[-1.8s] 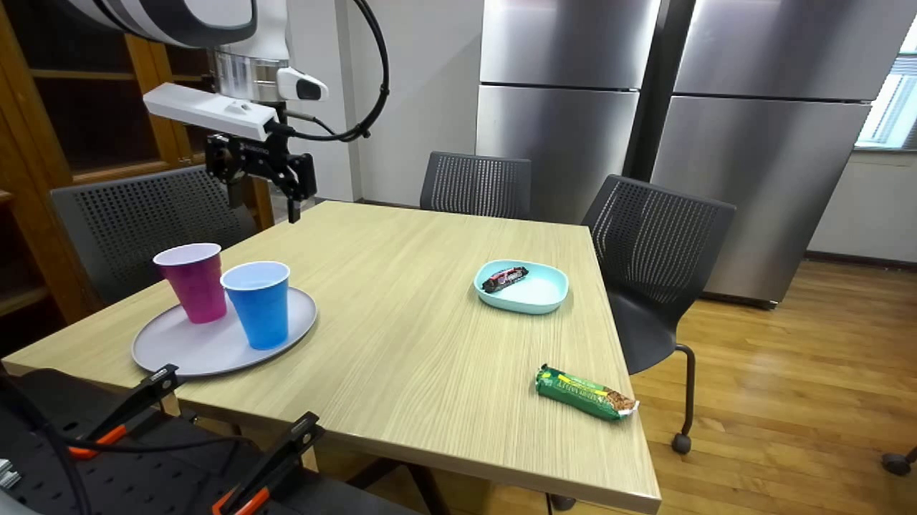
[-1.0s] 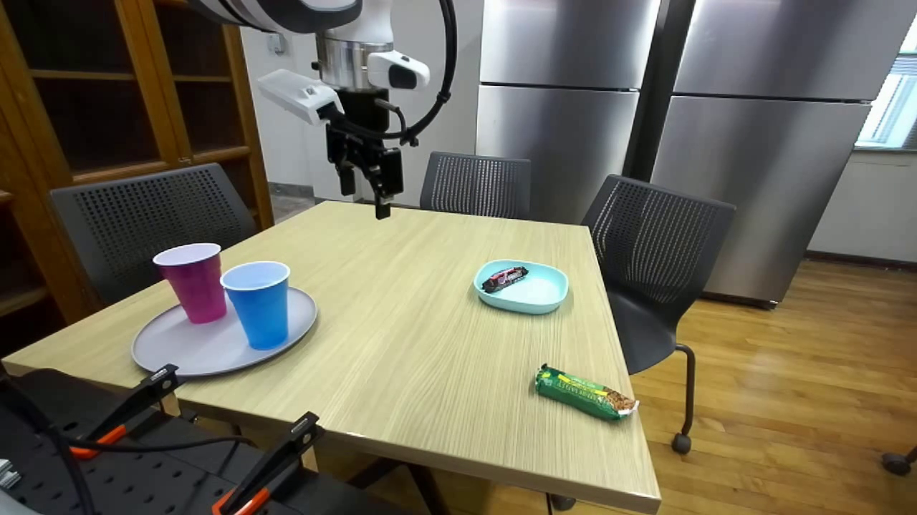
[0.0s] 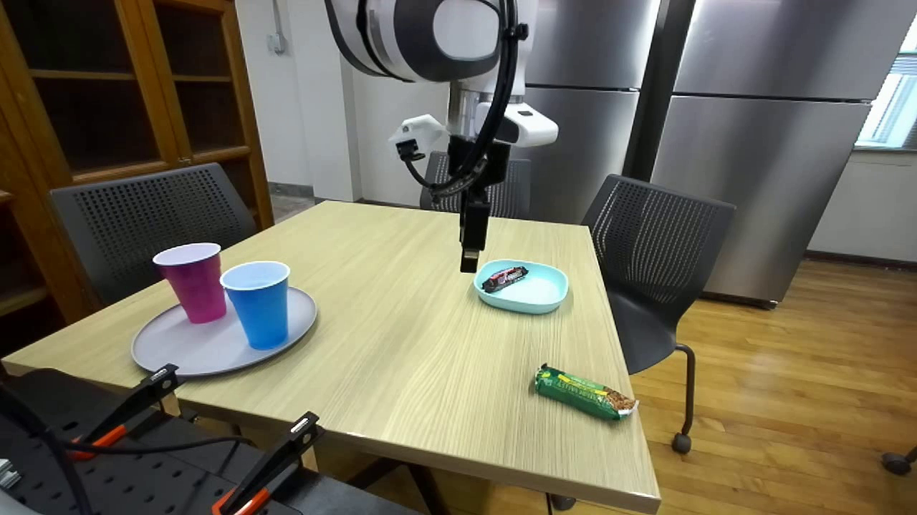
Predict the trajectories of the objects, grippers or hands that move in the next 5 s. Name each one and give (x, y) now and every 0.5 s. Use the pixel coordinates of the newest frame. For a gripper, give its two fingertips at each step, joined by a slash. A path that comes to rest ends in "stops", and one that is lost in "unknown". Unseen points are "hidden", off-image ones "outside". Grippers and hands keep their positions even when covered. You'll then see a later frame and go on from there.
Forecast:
gripper: (471, 272)/(465, 244) (493, 297)/(503, 270) (506, 311)/(517, 285) (506, 310)/(517, 285) (514, 319)/(525, 293) (536, 344)/(548, 315) (554, 374)/(567, 343) (558, 394)/(569, 362) (559, 399)/(570, 367) (563, 397)/(567, 382) (564, 394)/(568, 379)

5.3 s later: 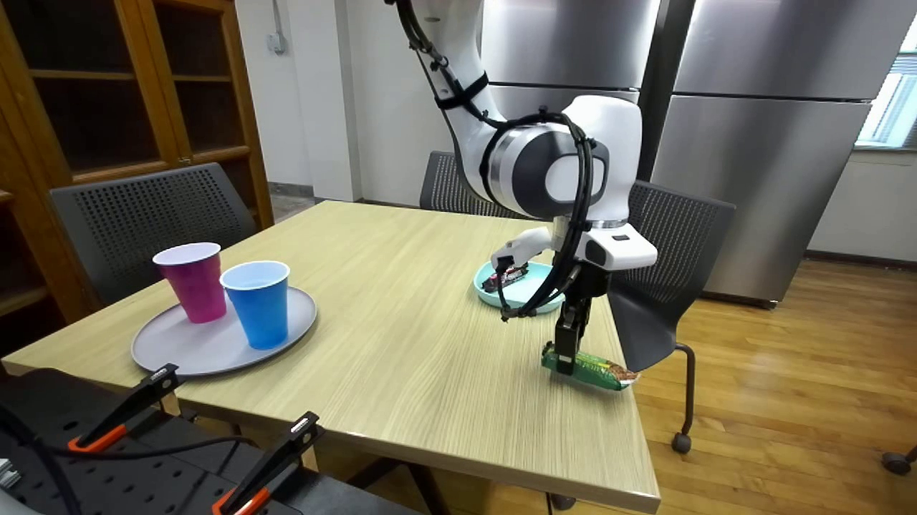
green granola bar: (589, 369) (576, 322) (560, 290) (548, 273) (547, 272) (546, 271) (544, 276) (541, 287) stops
gripper: (566, 375)/(570, 361) (557, 329)/(558, 317) (544, 297)/(542, 285) (532, 280)/(529, 269) (533, 277)/(526, 268) (537, 281)/(527, 273) (543, 280)/(531, 272) (561, 283)/(536, 267) (571, 295)/(542, 276) (583, 288)/(548, 270) (566, 292)/(526, 271)

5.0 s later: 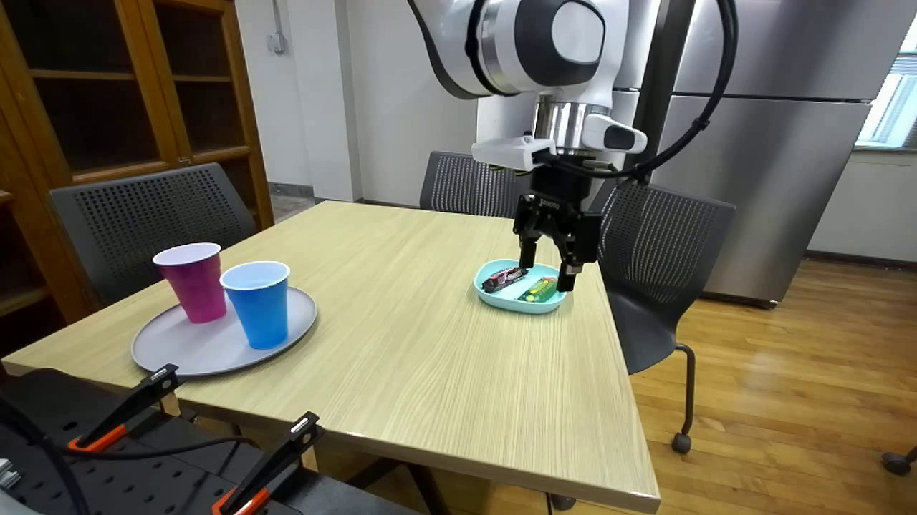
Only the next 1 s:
gripper: (566, 292)/(526, 271) (541, 303)/(497, 279) (528, 317)/(477, 291)

